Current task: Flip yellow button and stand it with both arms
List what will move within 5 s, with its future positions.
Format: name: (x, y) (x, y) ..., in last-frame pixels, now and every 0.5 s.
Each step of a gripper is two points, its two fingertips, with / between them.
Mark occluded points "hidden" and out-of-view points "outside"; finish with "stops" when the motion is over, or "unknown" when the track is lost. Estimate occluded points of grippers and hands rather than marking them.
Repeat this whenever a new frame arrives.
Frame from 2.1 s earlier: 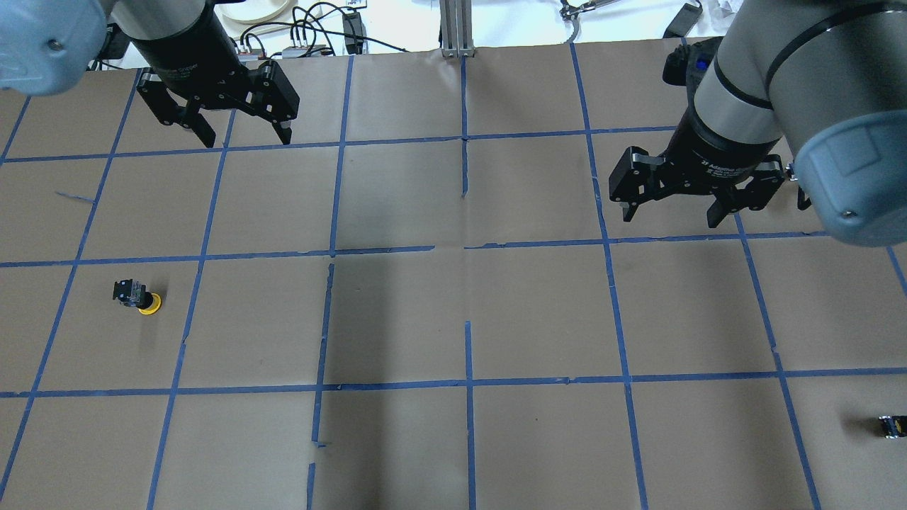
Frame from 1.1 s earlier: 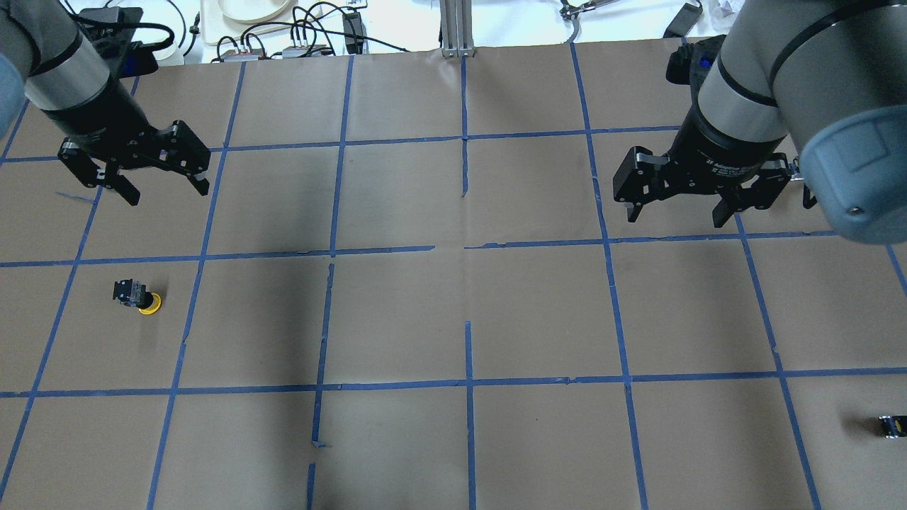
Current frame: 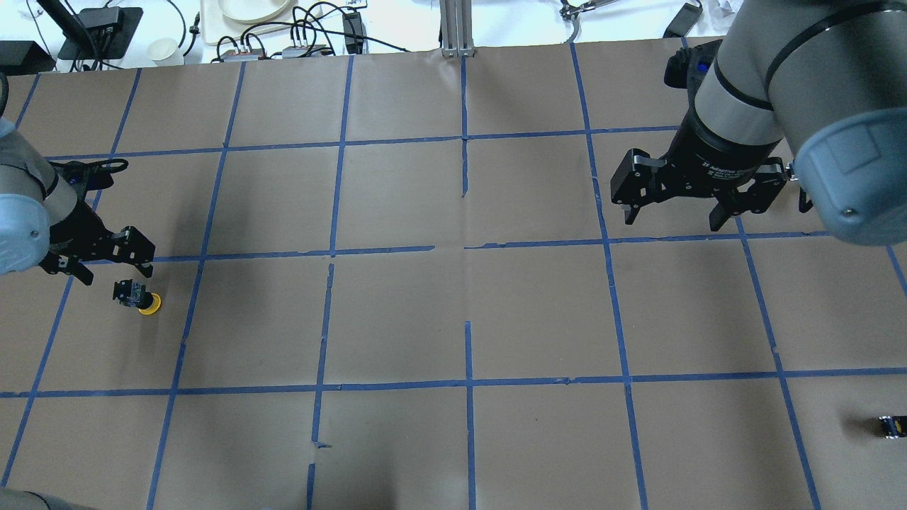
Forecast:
yellow push button: (138, 297) (138, 297) (138, 297) (148, 288) (198, 264) (284, 245) (359, 226) (419, 205) (468, 178) (489, 167) (499, 162)
robot's left gripper: (92, 280)/(148, 273) (101, 286)/(148, 280) (119, 289)/(138, 287) (123, 281)/(142, 278) (167, 257)/(182, 252) (253, 244)/(260, 235) (345, 228)/(347, 217) (399, 213)/(397, 202) (447, 191)/(443, 180) (473, 177)/(468, 166) (479, 177)/(474, 166)
robot's right gripper: (630, 219)/(707, 226) (635, 213)/(713, 221) (642, 223)/(719, 231) (637, 245)/(713, 254) (626, 226)/(699, 244) (584, 184)/(638, 233) (560, 135)/(588, 205) (550, 137)/(572, 207) (529, 126)/(548, 196) (529, 121)/(547, 191) (526, 110)/(543, 181)

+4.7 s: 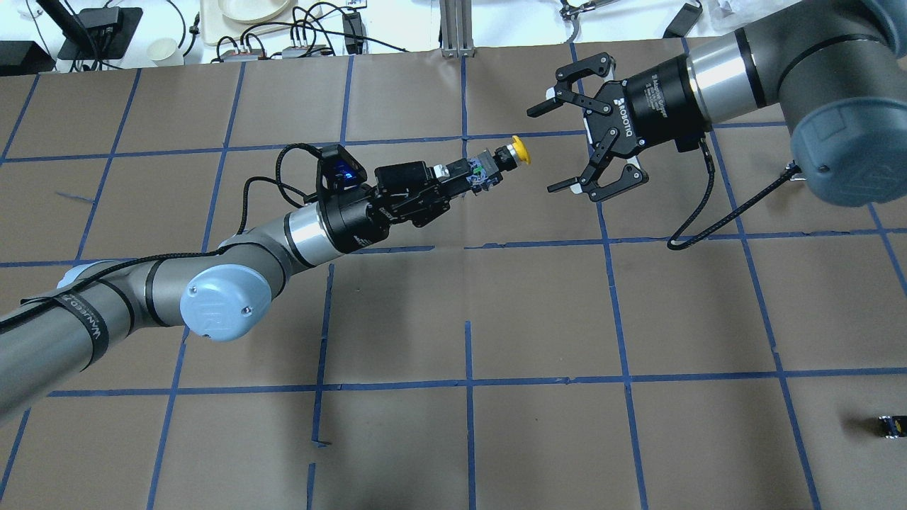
yellow push button: (497, 163) (501, 162) (505, 162) (505, 162) (504, 161) (502, 159) (503, 155) (510, 153) (598, 171) (685, 188) (765, 210)
robot's left gripper: (476, 176)/(470, 165) (481, 176)/(475, 165) (483, 175)/(477, 164) (482, 175)/(477, 164) (482, 174)/(477, 163) (482, 174)/(477, 163) (483, 175)/(477, 163) (479, 182)/(463, 147) (466, 188)/(480, 142) (389, 201)/(432, 170) (305, 174)/(364, 156)
robot's right gripper: (529, 117)/(547, 187) (524, 108)/(540, 179) (522, 108)/(538, 179) (518, 112)/(531, 172) (516, 113)/(528, 171) (514, 129)/(520, 159) (514, 126)/(520, 156) (523, 120)/(529, 150) (577, 125)/(591, 152) (682, 162)/(705, 176) (755, 190)/(778, 193)

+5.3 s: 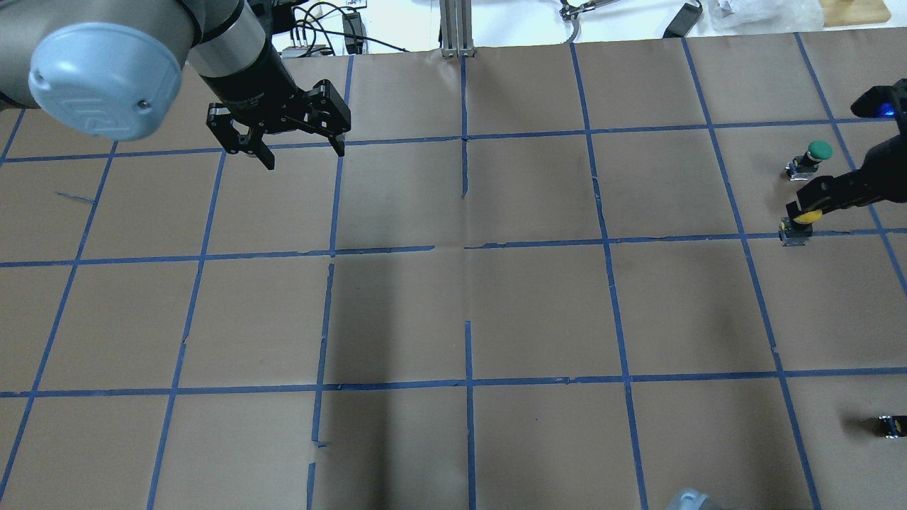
yellow push button: (799, 227) (827, 245) (839, 258) (842, 263) (839, 267) (842, 271) (845, 274) stops
robot's left gripper: (277, 165)/(340, 152) (264, 166)/(330, 154) (261, 165)/(327, 155) (259, 163)/(325, 154) (259, 160)/(325, 150) (259, 159)/(325, 149) (257, 161)/(323, 152) stops
robot's right gripper: (789, 212)/(810, 211) (824, 239)/(842, 235) (839, 254)/(856, 250) (843, 258)/(859, 255) (839, 261)/(855, 258) (841, 264)/(857, 261) (844, 266)/(860, 263) (842, 267)/(862, 264) (859, 267)/(895, 264) (890, 231)/outside (801, 176)/(873, 184)

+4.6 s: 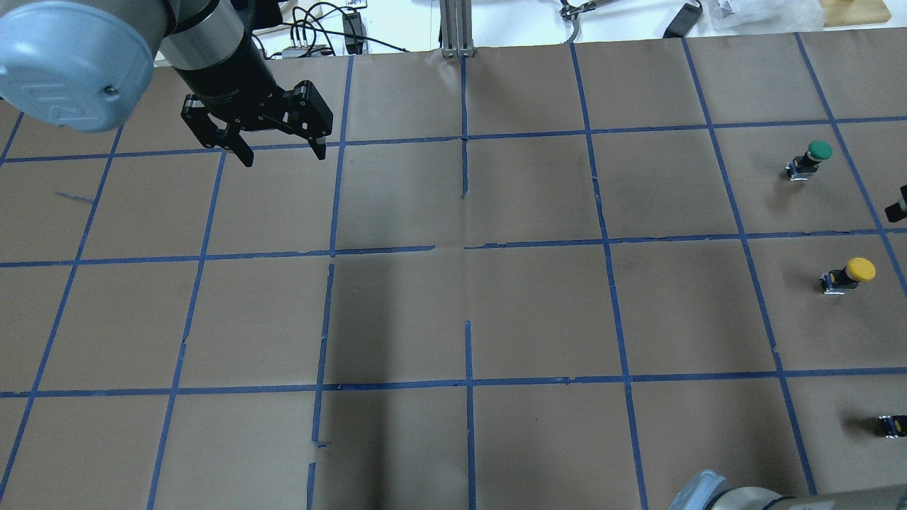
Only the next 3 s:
robot's right gripper: (889, 221)/outside (778, 173)/(852, 181) (687, 197)/(770, 204) (692, 210)/(777, 214) (663, 205)/(744, 212) (649, 214)/(730, 223) (661, 217)/(745, 224)

